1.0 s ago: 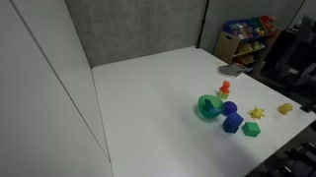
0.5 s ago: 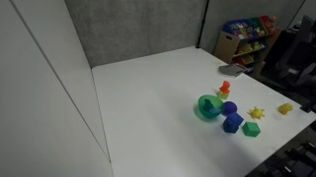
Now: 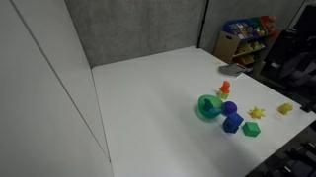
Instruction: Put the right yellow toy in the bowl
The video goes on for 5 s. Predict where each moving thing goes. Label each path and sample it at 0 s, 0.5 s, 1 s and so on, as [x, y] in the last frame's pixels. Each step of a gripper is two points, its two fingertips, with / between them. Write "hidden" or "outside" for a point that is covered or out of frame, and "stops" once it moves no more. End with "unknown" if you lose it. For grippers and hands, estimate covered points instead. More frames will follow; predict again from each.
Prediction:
gripper: [301, 71]/[276, 75] [277, 66]/[254, 68] [263, 64]/[243, 67] [265, 67]/[248, 69] [269, 80]/[252, 82] [268, 82]/[252, 84] [274, 86]/[257, 88] [280, 90]/[264, 90] [293, 92]/[275, 90] [301, 97]/[282, 94] [299, 104]/[281, 101]

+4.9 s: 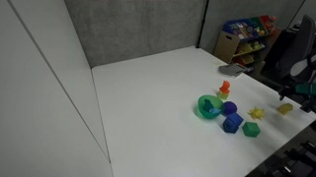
yellow toy duck: [285, 109] [285, 109] [283, 108] [271, 97] [257, 87] [240, 87] [225, 94] [214, 99] [208, 103] [204, 105] [204, 104]
gripper: [300, 103]/[281, 100] [297, 109]/[279, 106] [288, 108]/[280, 107] [275, 97]/[268, 97] [261, 87]/[255, 86] [243, 87]/[237, 87] [226, 94]/[221, 94] [216, 99]/[211, 99] [216, 98]/[206, 99] [227, 87]/[213, 88] [250, 68]/[235, 70]

